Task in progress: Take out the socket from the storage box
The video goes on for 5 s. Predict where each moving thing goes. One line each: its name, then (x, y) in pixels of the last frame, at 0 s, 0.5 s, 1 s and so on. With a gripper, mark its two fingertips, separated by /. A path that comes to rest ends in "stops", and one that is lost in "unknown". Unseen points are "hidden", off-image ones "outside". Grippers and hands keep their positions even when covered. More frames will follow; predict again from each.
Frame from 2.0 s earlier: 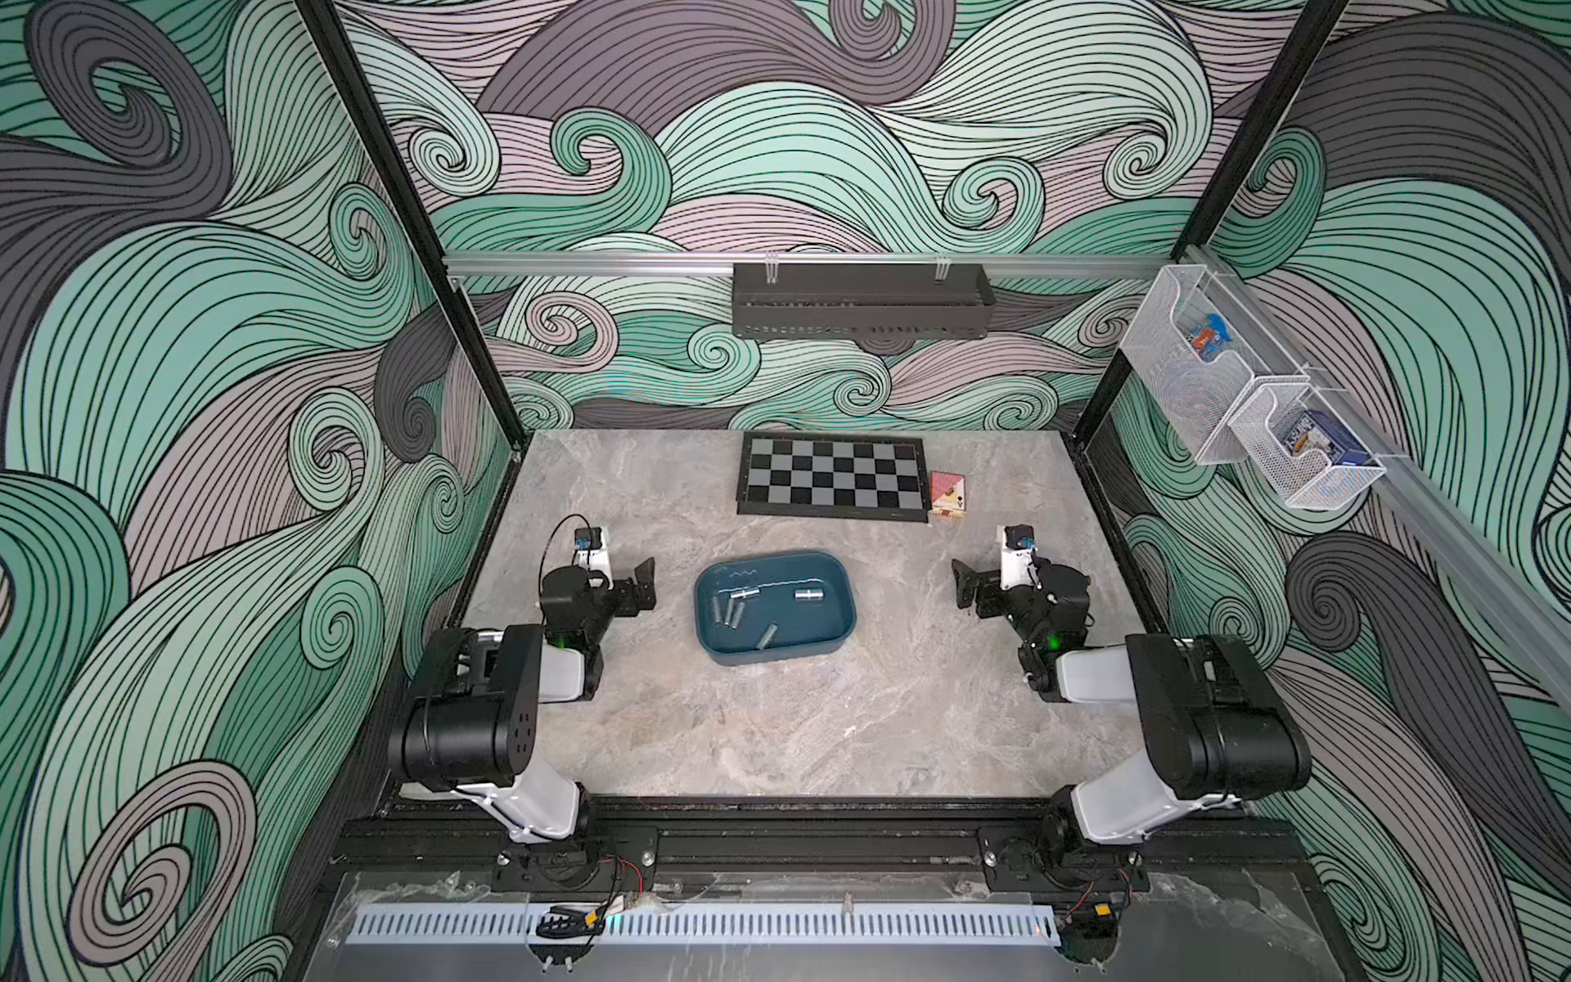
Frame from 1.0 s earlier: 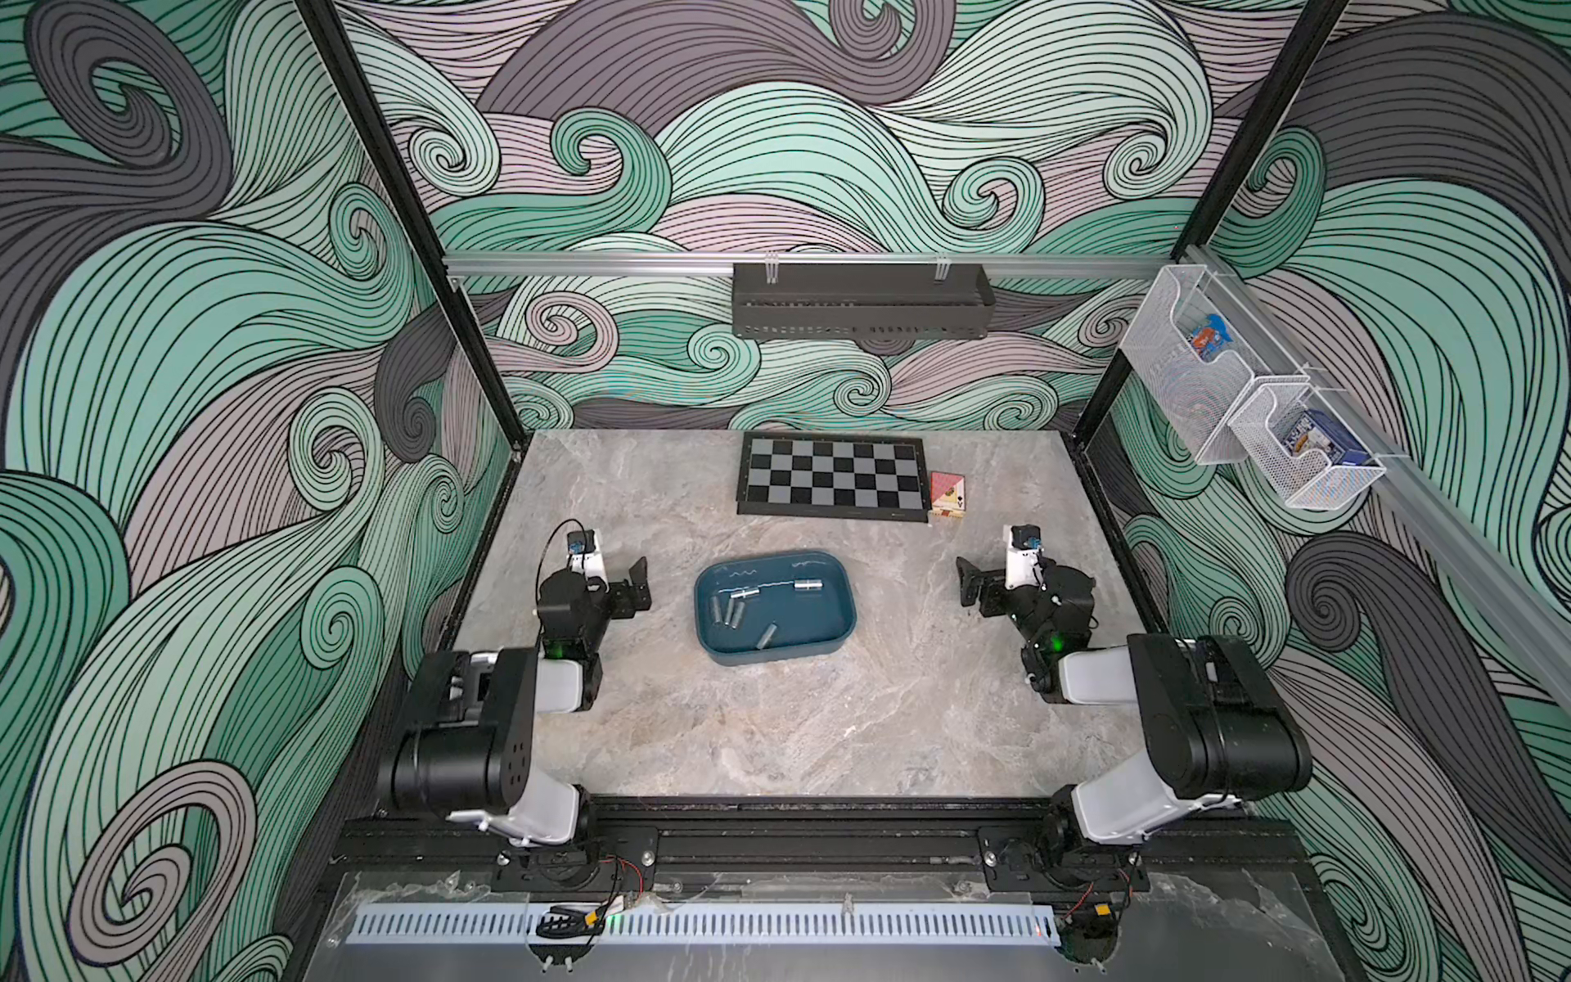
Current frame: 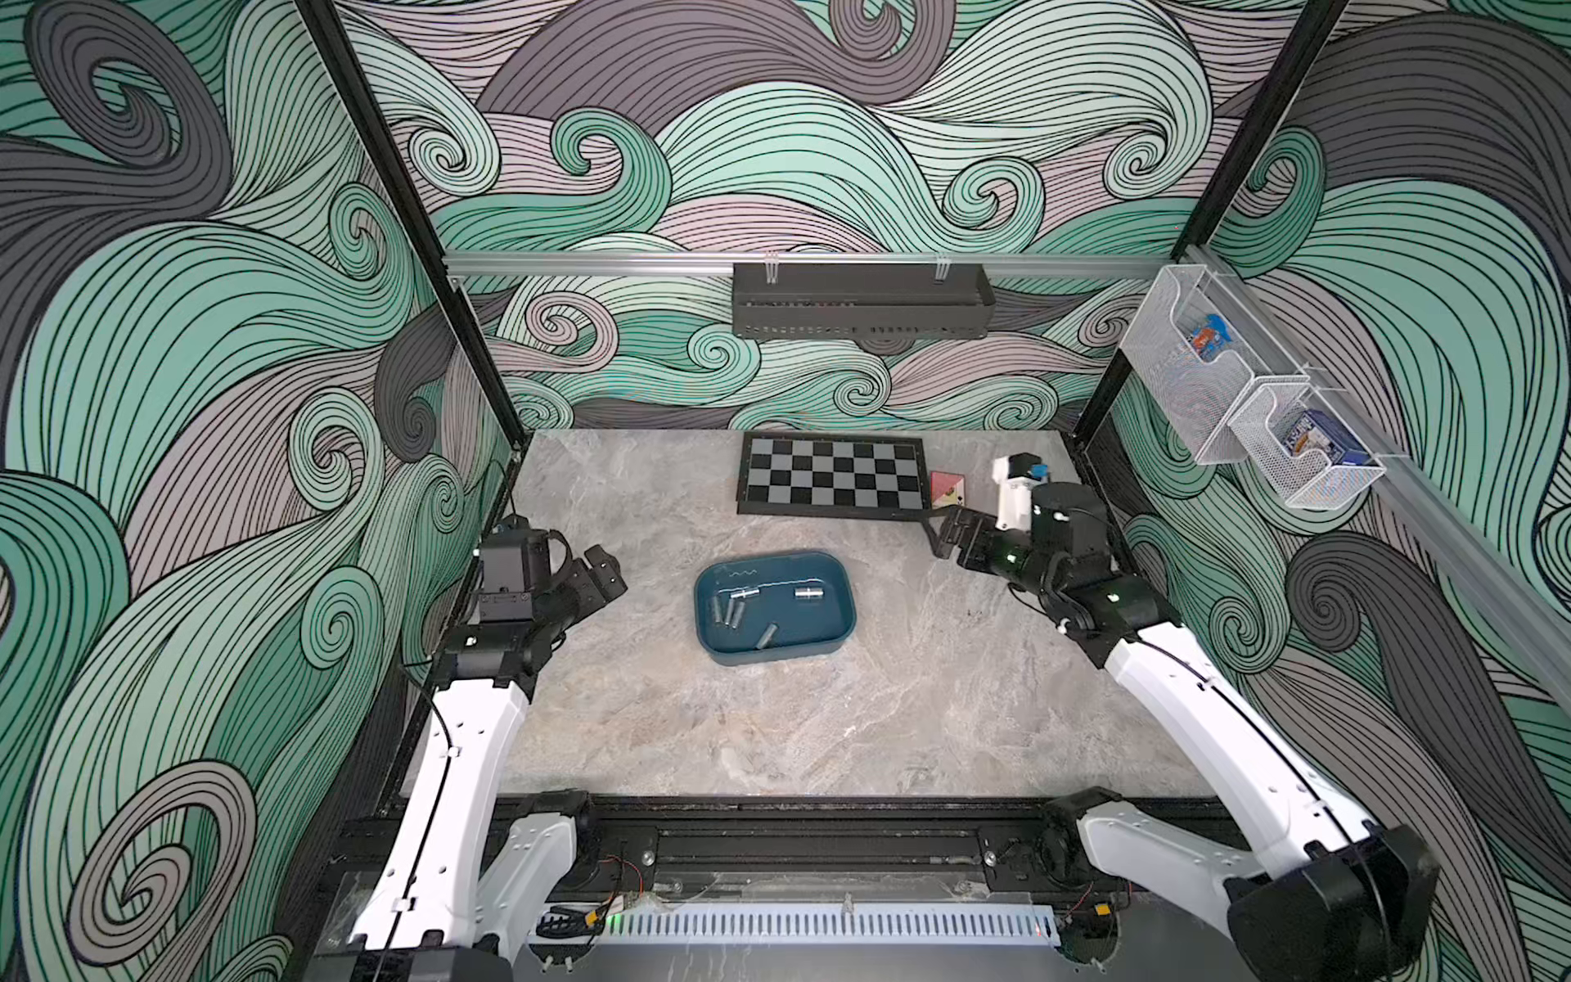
teal storage box: (776, 606) (776, 606) (776, 606) (776, 606) (778, 606) (788, 604) (805, 601) stops
metal socket: (717, 609) (717, 609) (717, 609) (717, 609) (719, 609) (729, 609) (754, 605) (766, 603) stops
metal socket: (739, 614) (739, 614) (739, 614) (739, 614) (739, 614) (744, 611) (769, 609) (785, 609) stops
metal socket: (731, 611) (731, 611) (731, 611) (731, 611) (731, 611) (736, 611) (760, 609) (776, 609) stops
metal socket: (766, 636) (766, 636) (766, 636) (766, 636) (768, 636) (773, 633) (788, 627) (796, 628) stops
left gripper: (624, 589)/(601, 547) (624, 606)/(609, 565) (627, 608)/(612, 566) (636, 606)/(621, 567) (690, 616)/(697, 579) (731, 611)/(739, 589) (744, 607)/(754, 588) (746, 603)/(754, 586) (746, 601)/(754, 584) (744, 599)/(749, 576) (738, 594)/(737, 560)
right gripper: (935, 555)/(928, 518) (808, 619)/(795, 582) (788, 613)/(802, 599) (790, 599)/(820, 597) (798, 597)/(827, 594) (805, 597)/(835, 594) (816, 594)/(841, 591) (821, 589)/(843, 587) (827, 587)/(844, 584) (830, 578)/(842, 576) (842, 554)/(855, 554)

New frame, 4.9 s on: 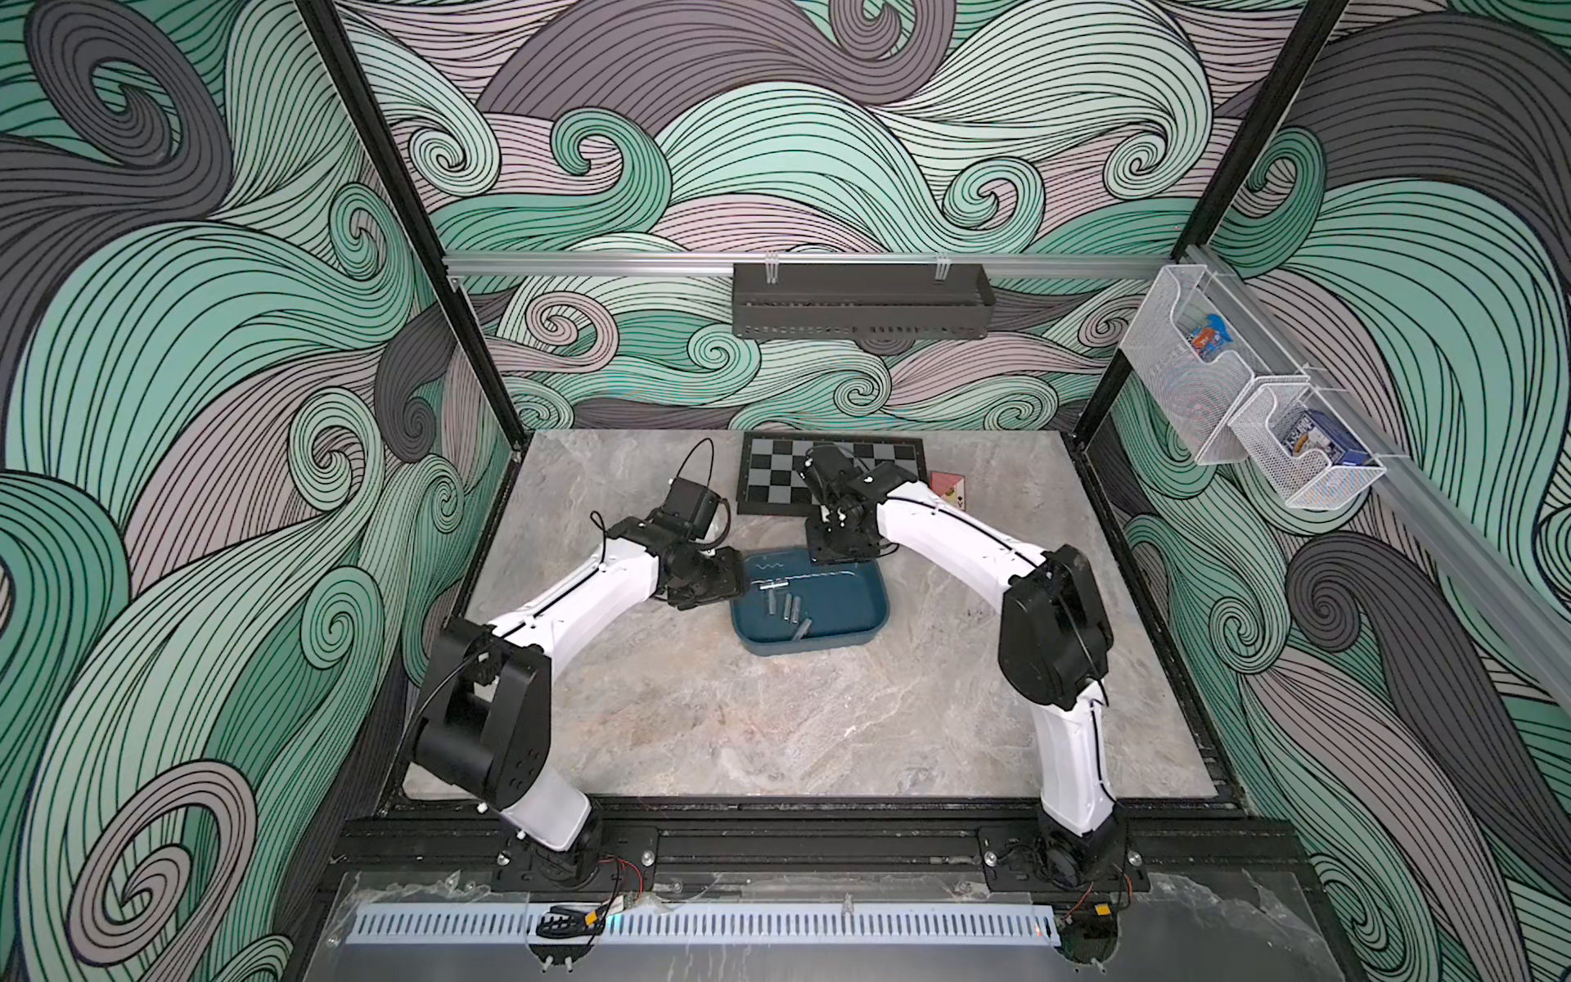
left gripper: (741, 594)/(741, 562) (724, 592)/(722, 552) (716, 610)/(718, 569) (714, 618)/(717, 576) (712, 621)/(715, 579) (712, 621)/(714, 579) (712, 621)/(714, 579) (712, 621)/(714, 579) (712, 621)/(714, 579) (727, 599)/(732, 555) (753, 609)/(779, 604)
right gripper: (830, 562)/(842, 562) (893, 520)/(906, 520) (916, 586)/(928, 590) (903, 621)/(915, 624) (900, 640)/(913, 642) (899, 646)/(913, 649) (896, 646)/(913, 651) (896, 648)/(918, 653) (903, 623)/(928, 633) (974, 572)/(955, 525) (968, 627)/(949, 581)

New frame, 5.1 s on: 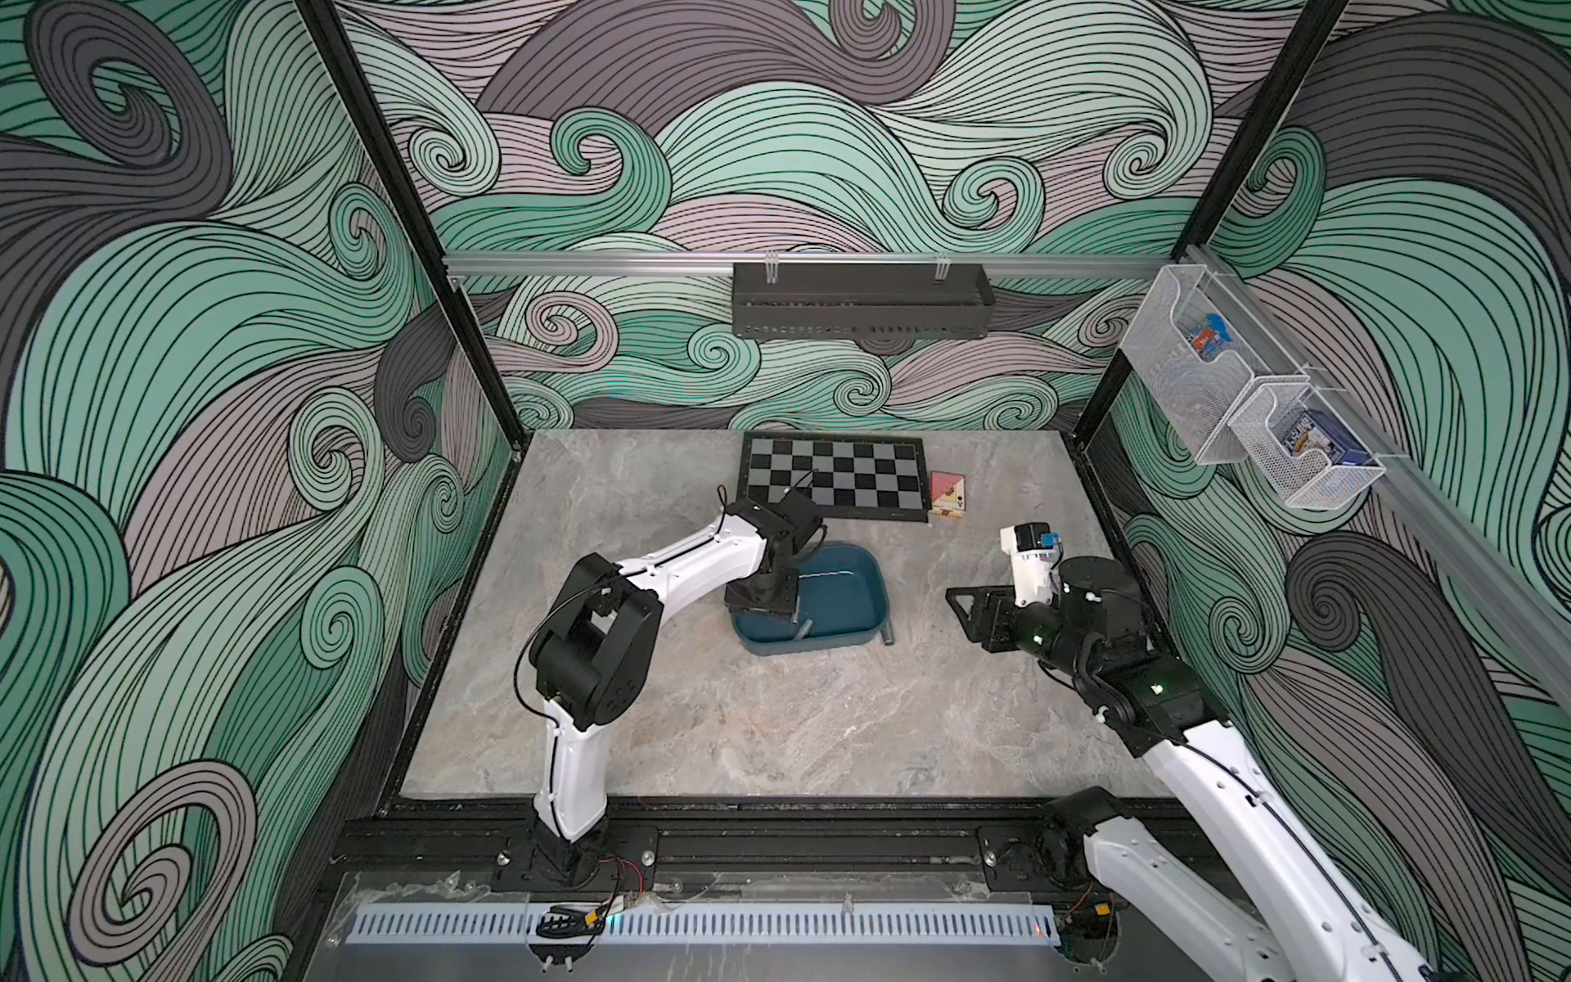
metal socket: hidden hidden hidden hidden hidden (685, 604) (695, 638) stops
metal socket: (795, 609) (795, 609) (795, 609) (790, 610) (783, 607) (773, 606) stops
left gripper: (758, 611)/(788, 614) (764, 607)/(789, 609) (766, 604)/(785, 604) (764, 596)/(777, 596) (754, 576)/(767, 576) (680, 601)/(692, 601) (687, 636)/(700, 636) (690, 633)/(702, 633) (688, 633)/(705, 633) (685, 631)/(705, 630) (678, 624)/(701, 622)
right gripper: (967, 638)/(947, 592) (961, 650)/(938, 603) (957, 653)/(933, 606) (957, 654)/(931, 606) (955, 655)/(928, 606) (952, 655)/(925, 606) (950, 658)/(920, 611) stops

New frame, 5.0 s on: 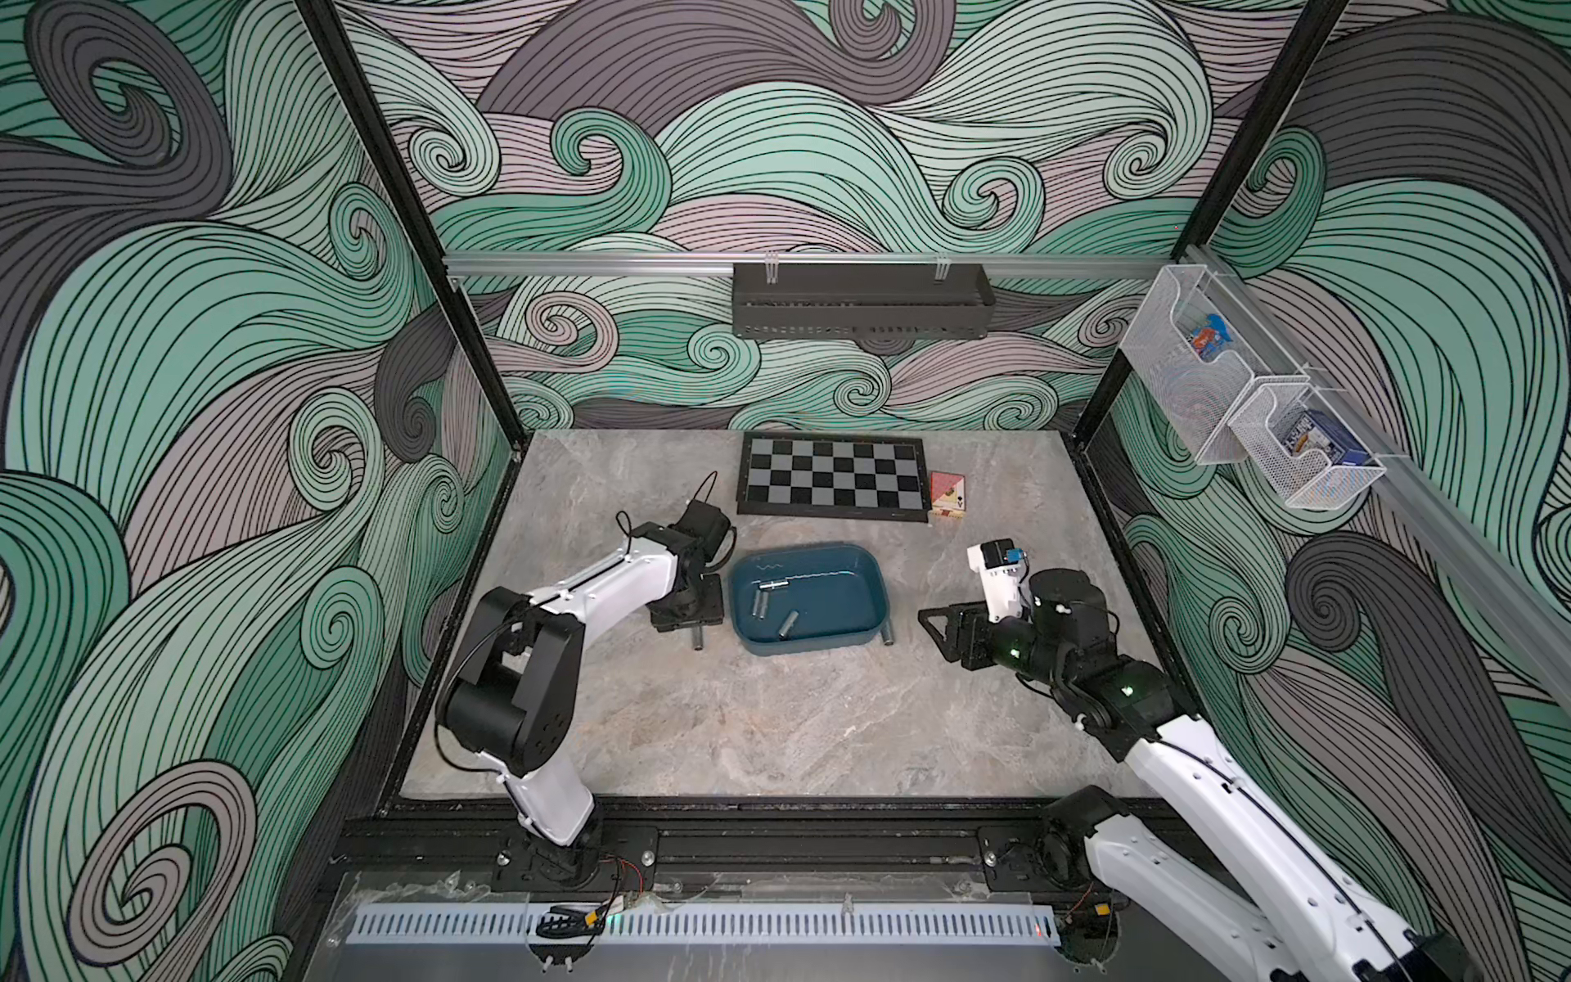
metal socket: (763, 604) (763, 604) (763, 604) hidden hidden hidden hidden hidden hidden (933, 604) (933, 630)
left gripper: (680, 626)/(702, 624) (653, 601)/(680, 594) (621, 653)/(646, 646) (621, 653)/(646, 646) (621, 653)/(646, 646) (623, 653)/(647, 646) stops
right gripper: (947, 658)/(918, 611) (854, 611)/(832, 584) (763, 604)/(788, 604) (759, 612)/(782, 612) (763, 609)/(781, 609) (767, 607)/(781, 607) (771, 603)/(784, 603) (782, 593)/(794, 593) (837, 563)/(849, 563) (898, 582)/(911, 582) (926, 625)/(938, 625)

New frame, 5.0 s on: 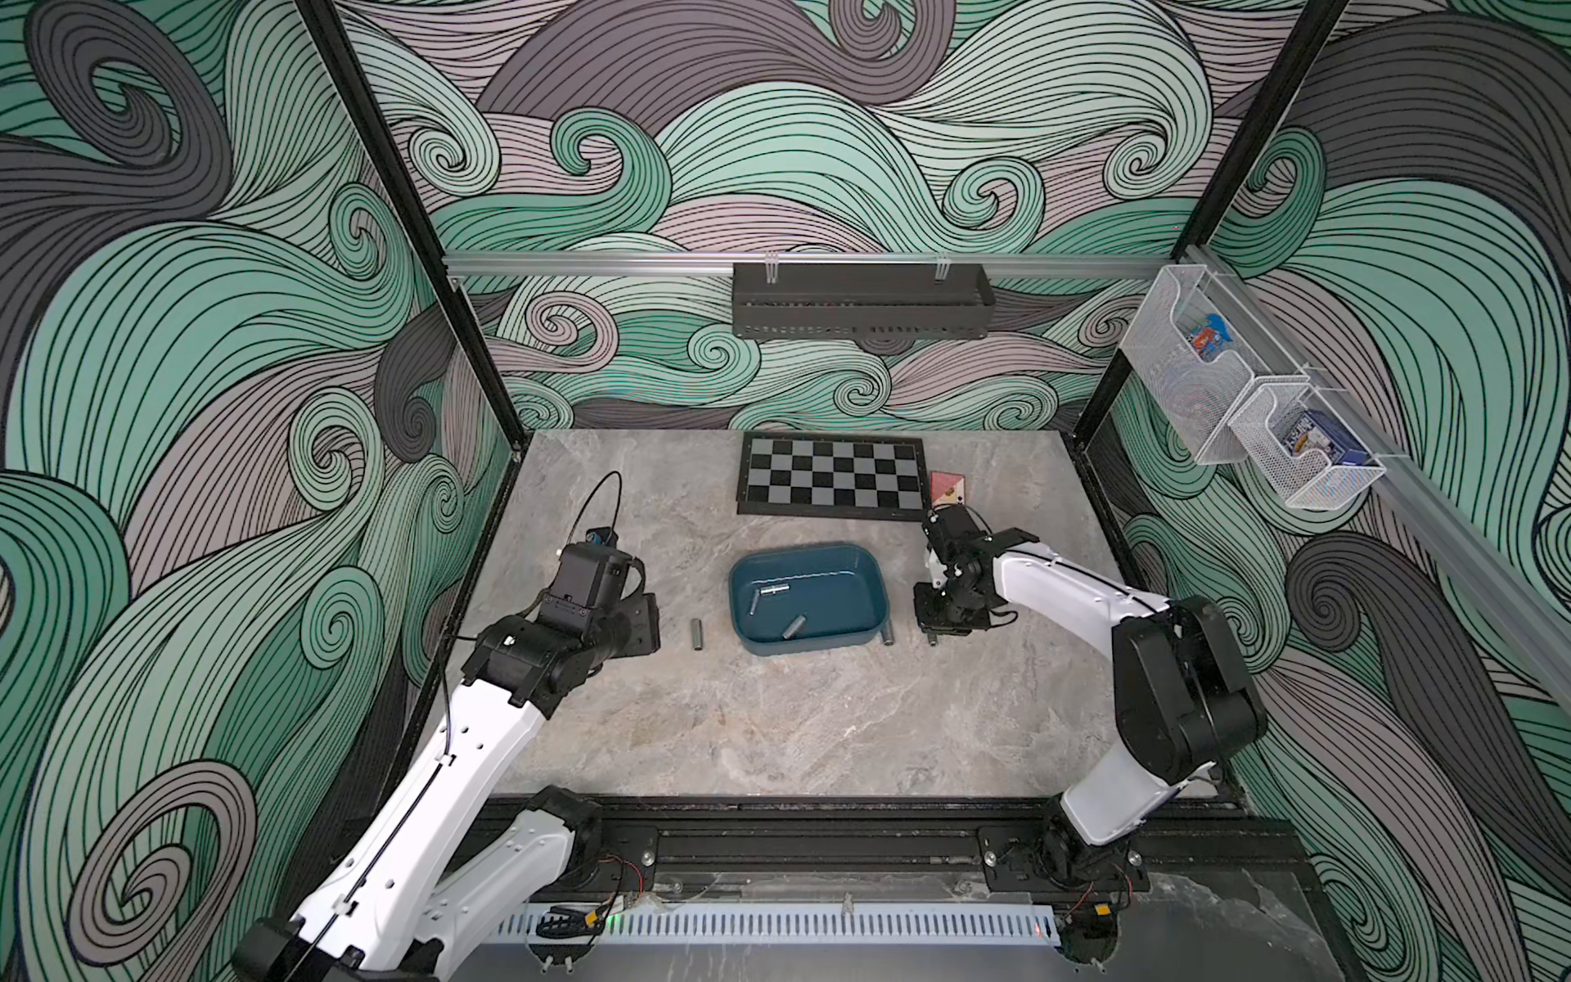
left gripper: (633, 655)/(658, 648) (633, 655)/(658, 648) (636, 655)/(660, 648) (636, 655)/(660, 648) (636, 655)/(660, 648) (638, 656)/(662, 649) (641, 658)/(665, 651) (744, 619)/(768, 619) (758, 611)/(785, 616) (756, 608)/(777, 612) (753, 606)/(768, 609)
right gripper: (925, 628)/(938, 628) (911, 628)/(923, 628) (906, 628)/(918, 628) (906, 628)/(918, 628) (902, 628)/(921, 628) (905, 622)/(928, 623) (913, 611)/(935, 614) (930, 609)/(923, 587) (933, 616)/(923, 597) stops

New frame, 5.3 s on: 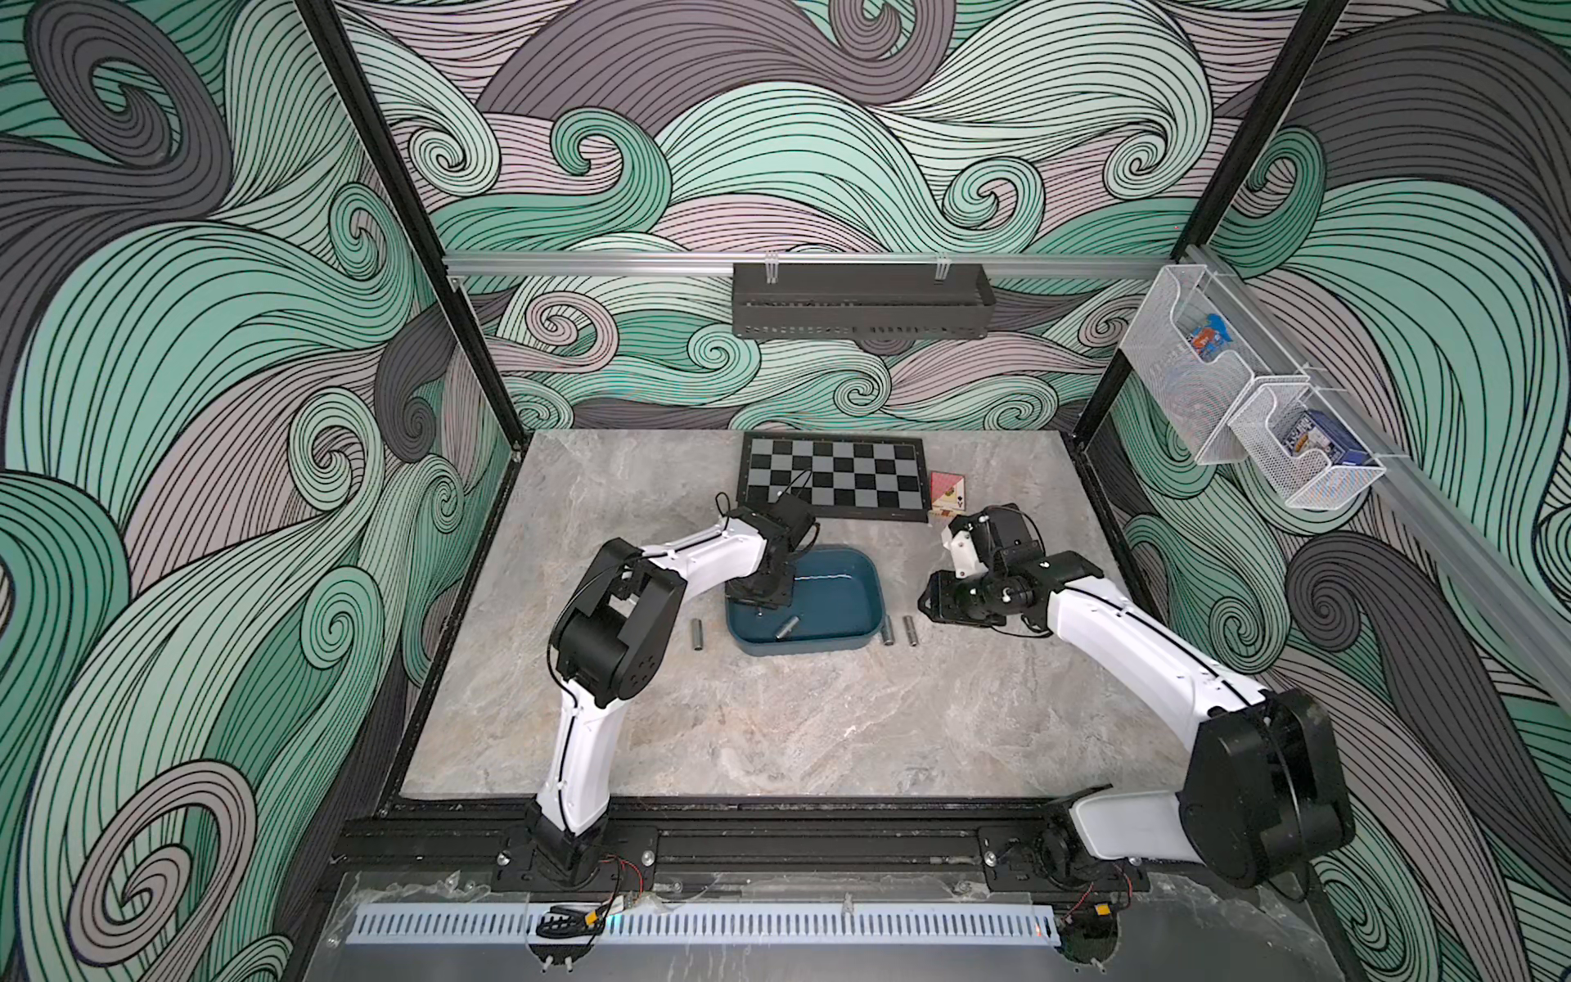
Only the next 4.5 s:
metal socket: hidden hidden (756, 597) hidden hidden (661, 639) stops
left gripper: (751, 604)/(763, 606) (751, 598)/(763, 600) (749, 591)/(761, 594) (717, 587)/(729, 587) (655, 609)/(668, 609) (656, 636)/(668, 636) (663, 639)/(675, 639) stops

